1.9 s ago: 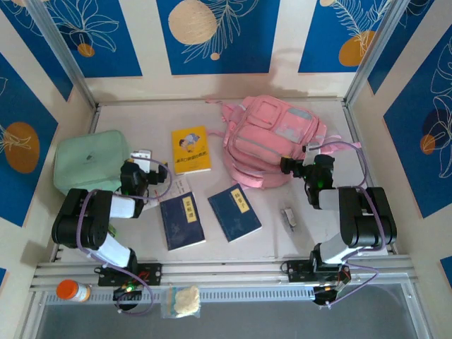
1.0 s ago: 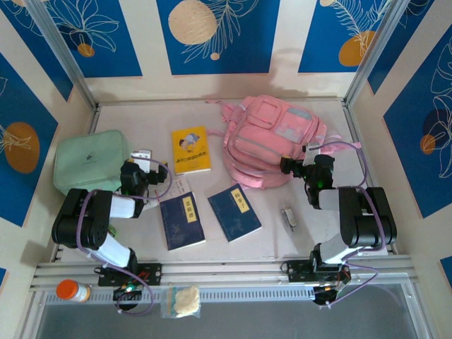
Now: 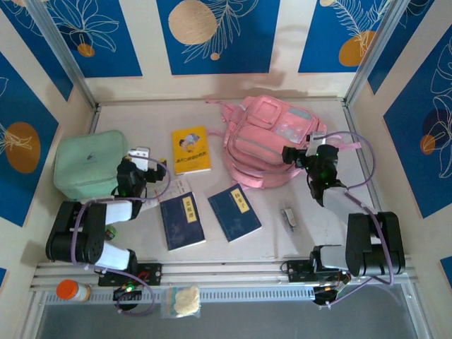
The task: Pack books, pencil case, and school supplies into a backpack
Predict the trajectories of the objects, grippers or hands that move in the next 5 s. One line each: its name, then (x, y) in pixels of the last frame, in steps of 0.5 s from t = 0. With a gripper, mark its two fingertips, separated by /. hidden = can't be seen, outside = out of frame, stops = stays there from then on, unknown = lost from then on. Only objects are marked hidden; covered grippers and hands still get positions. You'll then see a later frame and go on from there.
pink backpack: (270, 141) (270, 141) (270, 141) (269, 140) (265, 137) (261, 134) (262, 132) (269, 133) (274, 135) (271, 138) (268, 141)
left gripper: (164, 160)/(164, 160) (161, 154)/(161, 154) (176, 158)/(176, 158) (203, 169)/(203, 169) (221, 169)/(221, 169) (238, 169)/(238, 169) (249, 167)/(249, 167) (252, 160)/(252, 160) (255, 158)/(255, 158) (263, 173)/(264, 175) (272, 188)/(273, 192)
right gripper: (285, 148)/(285, 148) (293, 151)/(296, 157) (289, 158)/(300, 172) (281, 163)/(298, 183) (285, 157)/(302, 177) (290, 152)/(305, 170) (293, 150)/(306, 165) (296, 154)/(303, 162) (297, 158)/(299, 161) (292, 163)/(293, 165) (286, 167)/(288, 169)

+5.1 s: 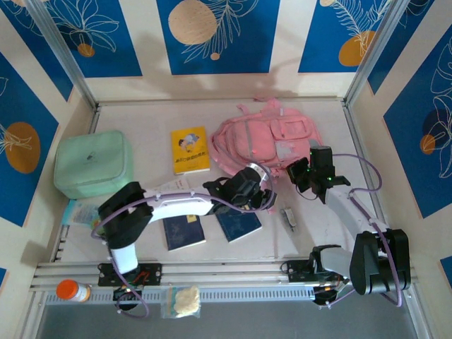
left gripper: (273, 191)/(275, 196) (272, 179)/(278, 188) (273, 174)/(278, 180) (270, 173)/(271, 175) (260, 172)/(261, 173) (258, 172)/(259, 173) (257, 172)/(258, 173) (249, 170)/(250, 171) stops
right gripper: (285, 168)/(287, 170) (286, 168)/(287, 170) (287, 167)/(289, 169) (290, 164)/(292, 167) (292, 158)/(295, 164) (282, 162)/(287, 183) (268, 167)/(270, 177) (280, 161)/(281, 163) (274, 163)/(276, 166) (262, 168)/(266, 174) (266, 165)/(269, 170)

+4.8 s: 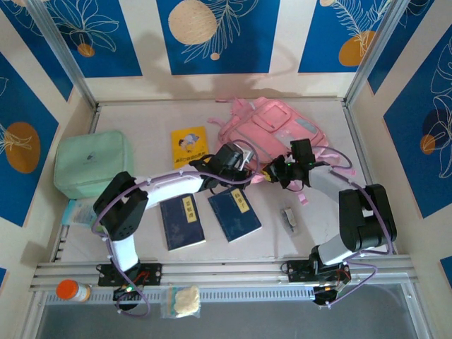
pink backpack: (270, 138) (260, 138) (252, 138) (253, 138) (254, 139) (259, 140) stops
left gripper: (250, 172)/(251, 173) (250, 172)/(250, 173) (249, 172)/(250, 173) (249, 172)/(250, 173) (246, 171)/(247, 173) (230, 165)/(231, 166) (221, 152)/(221, 153) (218, 143)/(218, 145) (212, 138)/(214, 146) (197, 149)/(199, 155) (182, 163)/(182, 165)
right gripper: (261, 171)/(263, 174) (274, 157)/(280, 165) (282, 149)/(291, 160) (274, 161)/(278, 167) (270, 169)/(271, 171) (283, 163)/(285, 165) (282, 163)/(284, 164) (281, 160)/(283, 162) (277, 156)/(285, 162) (243, 156)/(249, 163) (202, 157)/(203, 163)

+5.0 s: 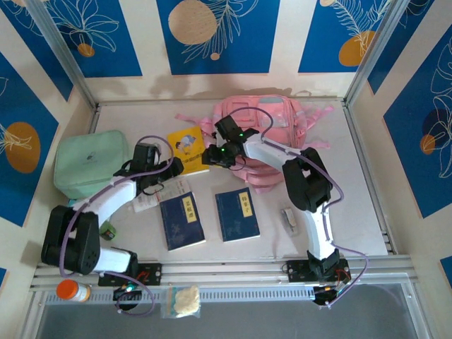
yellow book: (188, 152) (188, 152) (187, 152) (187, 152) (187, 151) (186, 150) (188, 149) (190, 141) (200, 142) (213, 146) (223, 149)
left gripper: (182, 163)/(182, 165) (180, 160)/(181, 161) (180, 160)/(181, 161) (181, 160)/(182, 161) (181, 160)/(182, 161) (181, 160)/(182, 161) (179, 156)/(179, 158) (166, 143)/(167, 145) (177, 143)/(175, 148) (195, 146)/(189, 156) (210, 148)/(202, 161)
right gripper: (202, 157)/(203, 163) (198, 153)/(201, 160) (195, 152)/(199, 159) (193, 152)/(198, 158) (193, 151)/(197, 155) (194, 150)/(195, 152) (195, 149)/(195, 150) (201, 139)/(201, 141) (214, 142)/(215, 144) (229, 150)/(230, 152) (241, 155)/(243, 159)

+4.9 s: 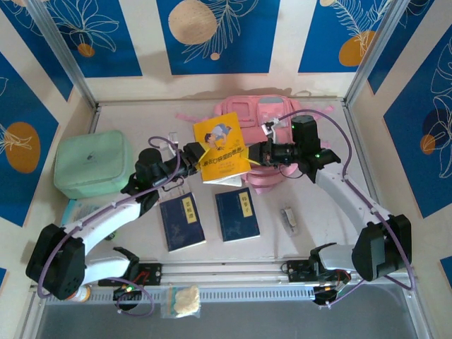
pink backpack: (260, 140) (260, 140) (260, 140) (260, 140) (260, 140) (260, 140) (260, 140) (260, 140) (259, 139) (257, 138) (213, 138)
yellow book: (222, 149) (228, 147) (233, 144) (239, 142) (251, 144) (263, 146) (291, 148) (304, 151) (303, 152) (302, 152) (282, 154)
left gripper: (209, 148)/(201, 162) (214, 147)/(208, 156) (219, 145)/(215, 151) (223, 144)/(221, 147) (224, 145)/(223, 149) (224, 146)/(224, 151) (242, 156)/(239, 163) (257, 159)/(251, 168) (258, 159)/(253, 165) (254, 157)/(252, 159) (221, 148)/(220, 150)
right gripper: (242, 155)/(242, 157) (241, 156)/(248, 164) (241, 156)/(253, 171) (244, 156)/(259, 175) (259, 158)/(268, 169) (274, 159)/(277, 164) (297, 160)/(298, 162) (307, 163)/(308, 165) (307, 164)/(308, 166) (306, 163)/(307, 165) (290, 165)/(290, 167)

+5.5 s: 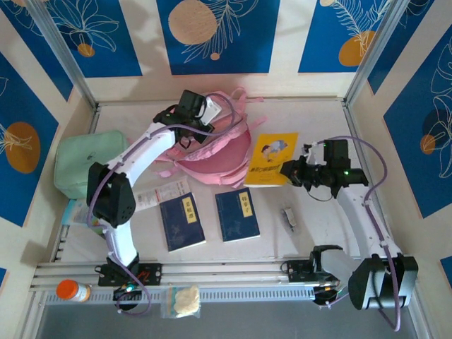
yellow book: (272, 160) (235, 157) (216, 145) (211, 142) (210, 140) (209, 137) hidden hidden hidden hidden hidden
left gripper: (209, 134)/(208, 136) (199, 129)/(198, 131) (200, 128)/(199, 130) (201, 128)/(199, 129) (200, 128)/(199, 129) (202, 130)/(199, 133) (209, 136)/(200, 146) (216, 170)/(211, 177) (223, 205)/(222, 208) (224, 213)/(224, 215) (227, 213)/(227, 215)
right gripper: (280, 172)/(280, 174) (243, 166)/(244, 167) (223, 150)/(225, 153) (222, 153)/(224, 156) (224, 155)/(226, 158) (226, 153)/(228, 156) (236, 154)/(237, 157) (242, 180)/(247, 185) (249, 206)/(257, 214) (245, 213)/(257, 219) (242, 216)/(256, 220)

